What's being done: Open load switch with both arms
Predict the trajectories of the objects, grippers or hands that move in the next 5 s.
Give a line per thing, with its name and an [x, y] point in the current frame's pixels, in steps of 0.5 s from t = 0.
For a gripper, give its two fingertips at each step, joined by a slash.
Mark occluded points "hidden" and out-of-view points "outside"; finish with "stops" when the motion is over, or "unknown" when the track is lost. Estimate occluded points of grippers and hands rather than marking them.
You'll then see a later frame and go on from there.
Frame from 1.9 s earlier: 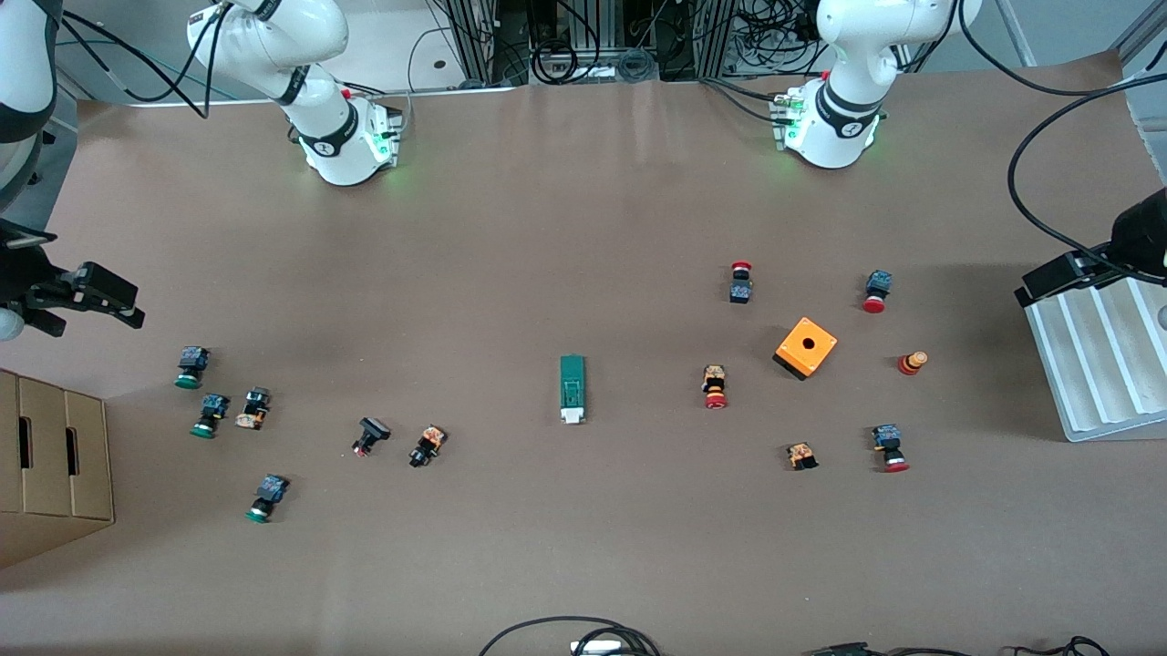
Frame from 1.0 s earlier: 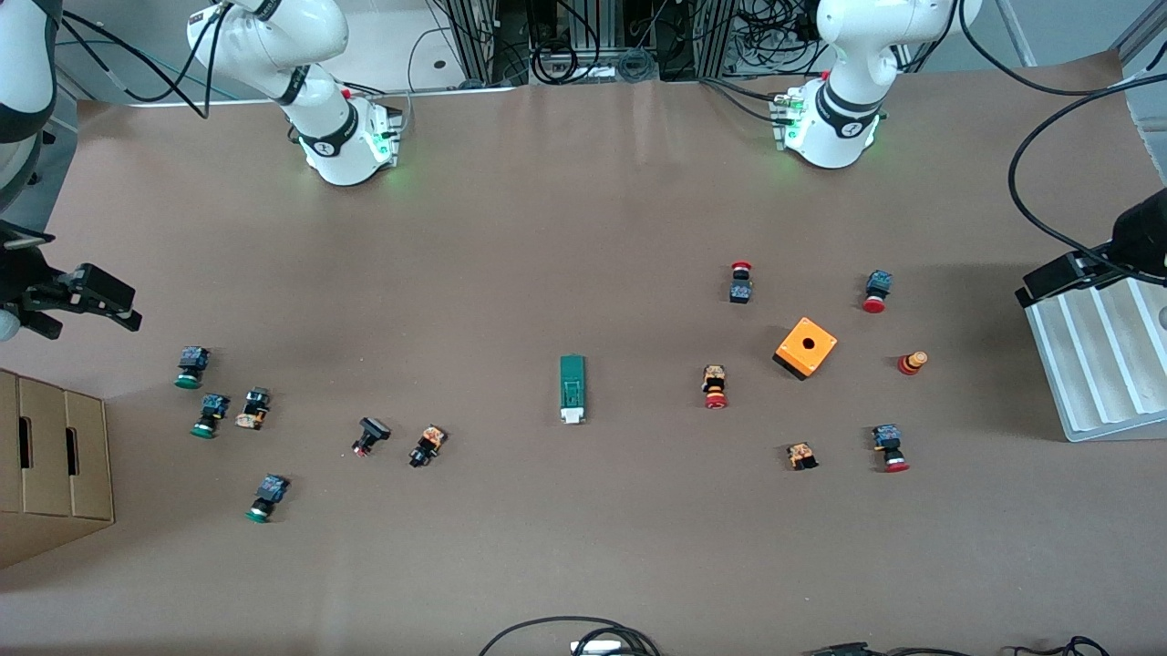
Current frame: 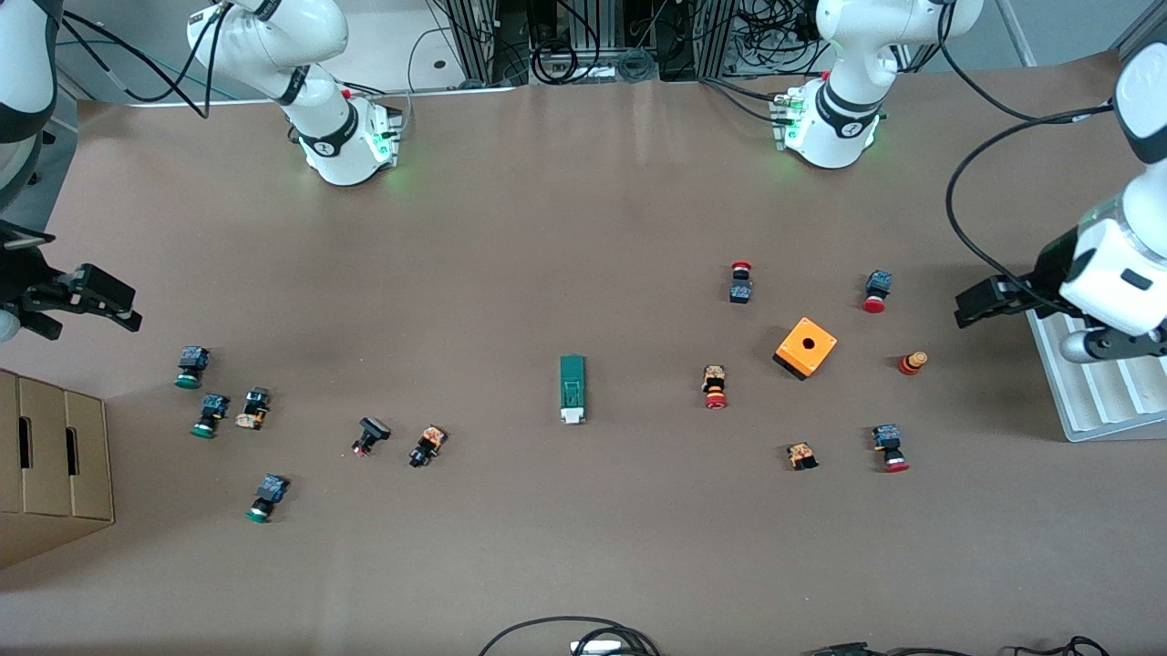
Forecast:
robot's left gripper: [961, 321]/[1033, 311] [878, 318]/[953, 320] [800, 333]/[875, 340] [671, 314]/[744, 309] [603, 313]/[671, 302] [560, 327]/[621, 315] [541, 343]/[595, 333] [541, 358]/[592, 354] [553, 372]/[601, 368] [551, 380]/[598, 376] [550, 385]/[597, 382]
robot's right gripper: [64, 333]/[137, 326] [72, 334]/[146, 325] [70, 335]/[144, 326] [71, 335]/[145, 327] [71, 336]/[145, 327] [71, 336]/[145, 327] [69, 337]/[143, 328] [62, 338]/[137, 330] [71, 341]/[143, 333] [132, 353]/[202, 341] [240, 375]/[303, 370]

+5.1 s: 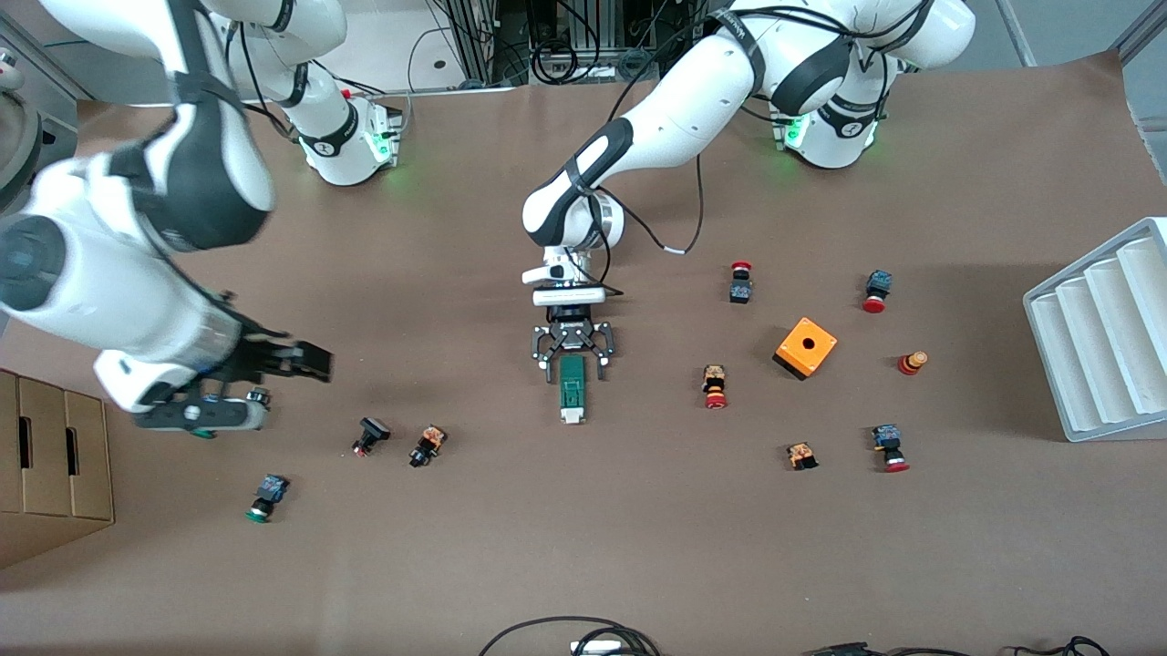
robot's right gripper: [263, 377]/[325, 375] [392, 363]/[444, 389] [498, 374]/[529, 416] [551, 385]/[566, 431] [564, 398]/[572, 436] [573, 398]/[574, 436] [567, 399]/[567, 437] [573, 399]/[572, 432] stops

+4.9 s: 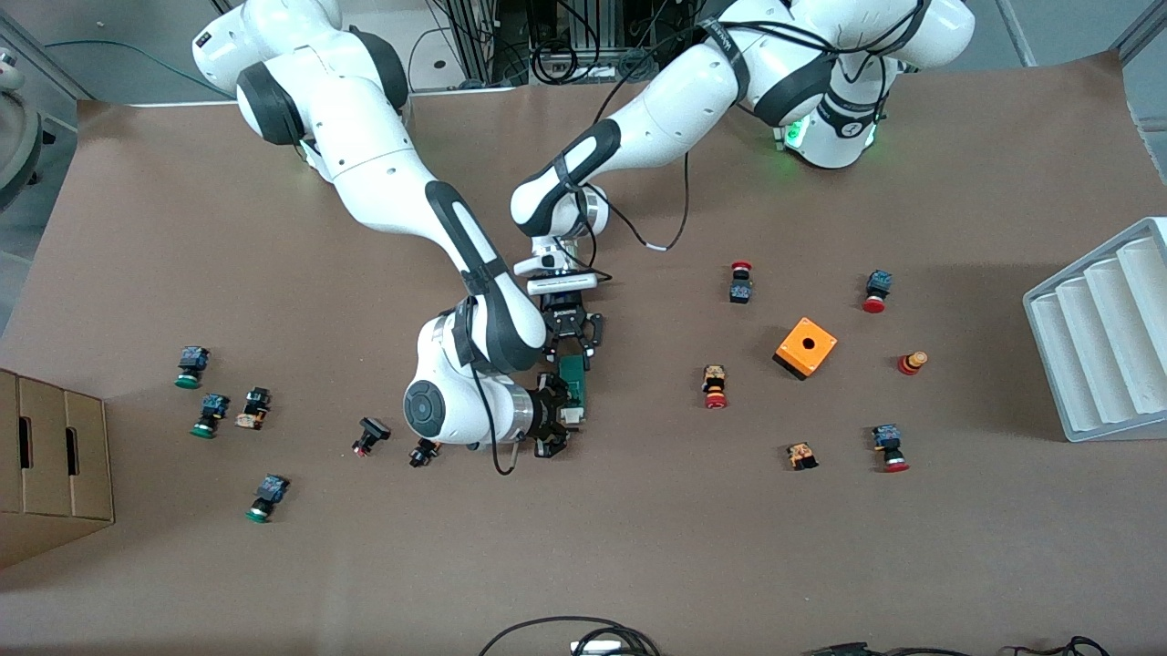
robot's right gripper: [576, 404]/[575, 430] [578, 407]/[577, 426] [578, 409]/[578, 425] [578, 409]/[578, 425] [579, 407]/[579, 423] [579, 403]/[578, 418] [578, 401]/[578, 416] [577, 400]/[578, 416] [576, 401]/[576, 416] [575, 402]/[575, 414] [572, 393]/[573, 405]

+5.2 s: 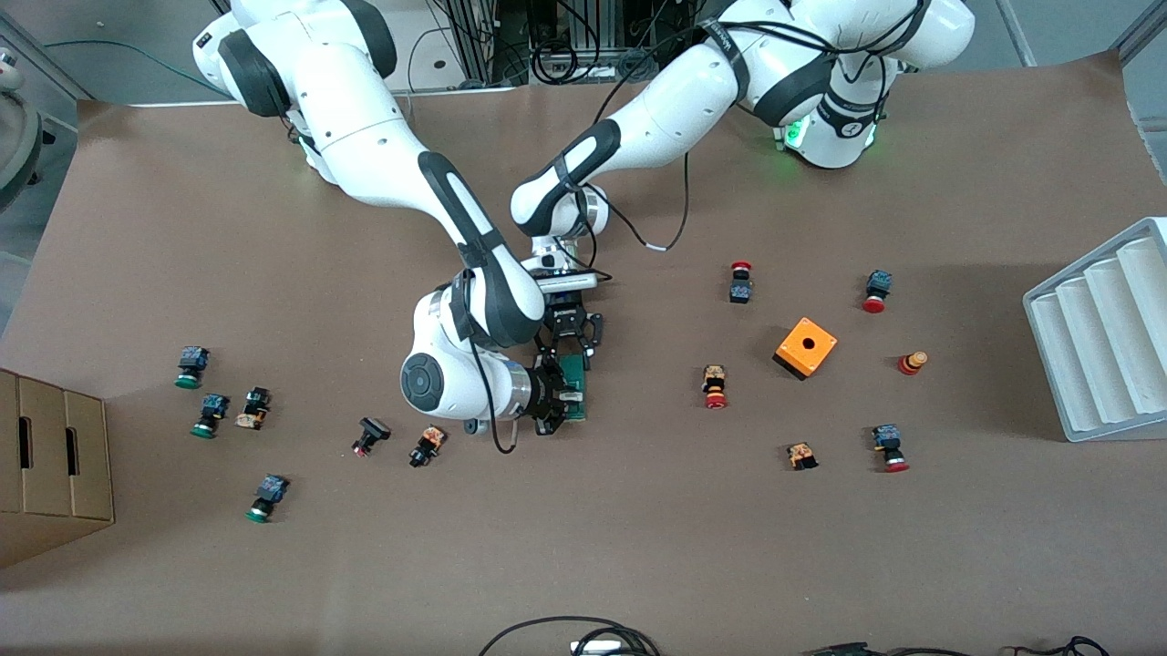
robot's right gripper: [572, 391]/[572, 403] [573, 388]/[574, 400] [574, 386]/[574, 398] [572, 380]/[573, 391] [572, 375]/[573, 386] [575, 367]/[576, 378] stops

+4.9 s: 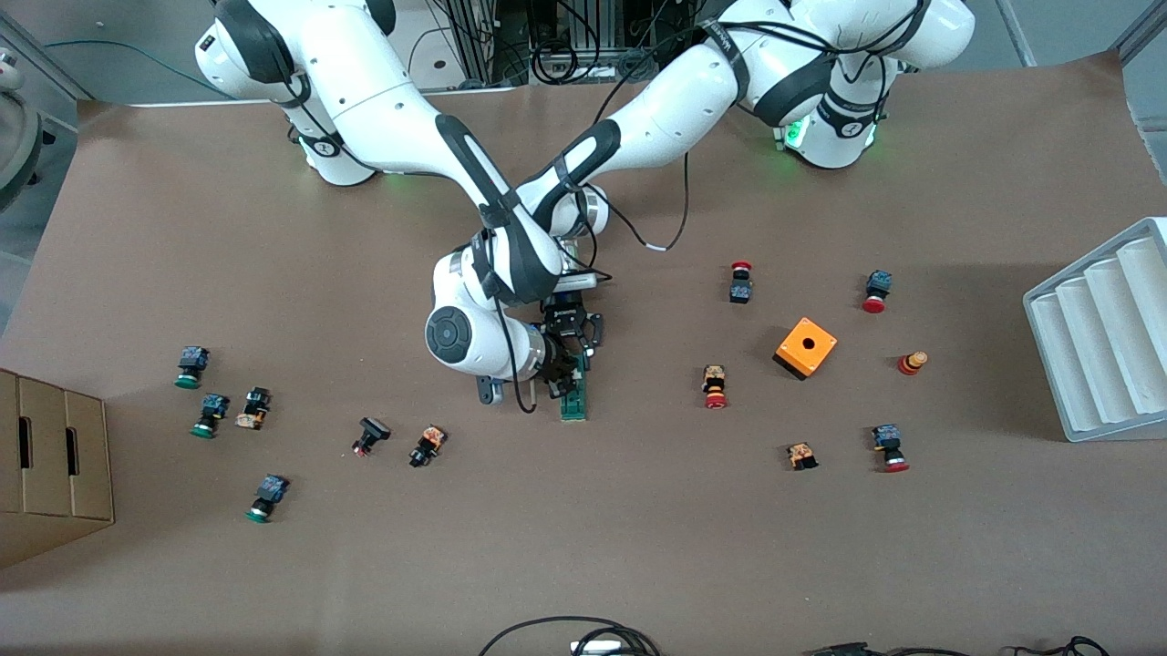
robot's left gripper: [560, 376]/[586, 372] [560, 376]/[586, 372] [560, 376]/[586, 372] [560, 376]/[586, 372] [560, 376]/[586, 372] [560, 376]/[586, 372] [559, 376]/[587, 372] [548, 373]/[593, 367] [547, 373]/[592, 366] [537, 364]/[584, 356] [526, 353]/[576, 343]
robot's right gripper: [575, 365]/[576, 369] [575, 365]/[576, 369] [570, 371]/[571, 378] [573, 368]/[574, 372] [574, 369]/[574, 373] [574, 369]/[574, 373] [530, 372]/[537, 405] [429, 360]/[460, 401] [290, 344]/[340, 364] [134, 332]/[193, 326] [107, 333]/[172, 326]

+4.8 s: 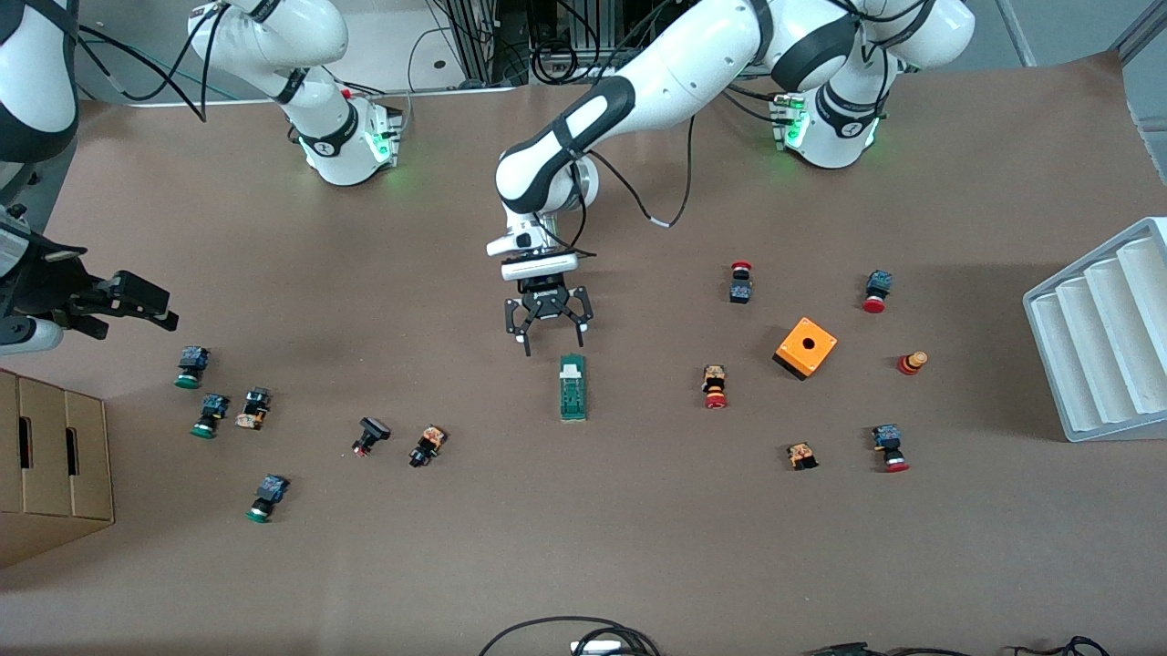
robot's left gripper: [531, 358]/[579, 349] [522, 345]/[575, 334] [535, 353]/[592, 343] [557, 367]/[619, 358] [570, 373]/[635, 371] [607, 377]/[679, 378] [668, 379]/[748, 386] [778, 384]/[862, 385] [912, 392]/[989, 378] [981, 357]/[1058, 343] [1004, 329]/[1076, 314]
robot's right gripper: [110, 333]/[174, 325] [100, 334]/[165, 327] [96, 335]/[162, 328] [83, 338]/[152, 332] [76, 347]/[147, 341] stops

